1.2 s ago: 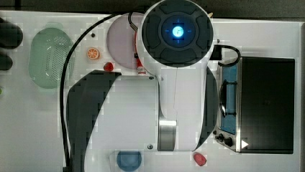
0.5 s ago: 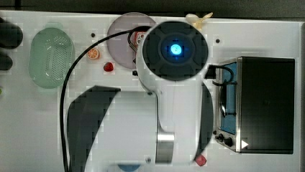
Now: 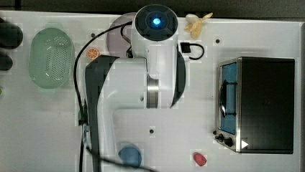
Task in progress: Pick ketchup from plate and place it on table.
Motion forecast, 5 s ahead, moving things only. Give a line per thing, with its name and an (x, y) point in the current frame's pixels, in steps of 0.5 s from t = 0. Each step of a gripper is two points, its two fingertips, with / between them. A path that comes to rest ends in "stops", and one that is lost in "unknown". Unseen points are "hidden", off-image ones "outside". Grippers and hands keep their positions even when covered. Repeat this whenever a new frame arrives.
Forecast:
red ketchup bottle: hidden hidden hidden hidden hidden hidden (142, 54) hidden hidden hidden (156, 97)
gripper: (160, 78)/(139, 62) (162, 67)/(140, 60) (159, 59)/(139, 56) (152, 59)/(133, 57) (150, 50)/(134, 49) (149, 48)/(135, 47) (155, 56)/(139, 55) (172, 56)/(154, 49) (172, 90)/(157, 82) (168, 105)/(156, 96) (170, 106)/(154, 95)

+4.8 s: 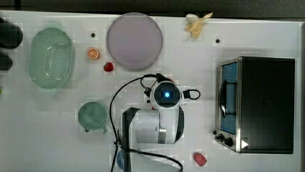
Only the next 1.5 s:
red ketchup bottle: (159, 96) (152, 98) stops
gripper: (169, 106)/(154, 96) (173, 100)/(155, 88) (178, 86)/(157, 68) (188, 88)/(162, 64)

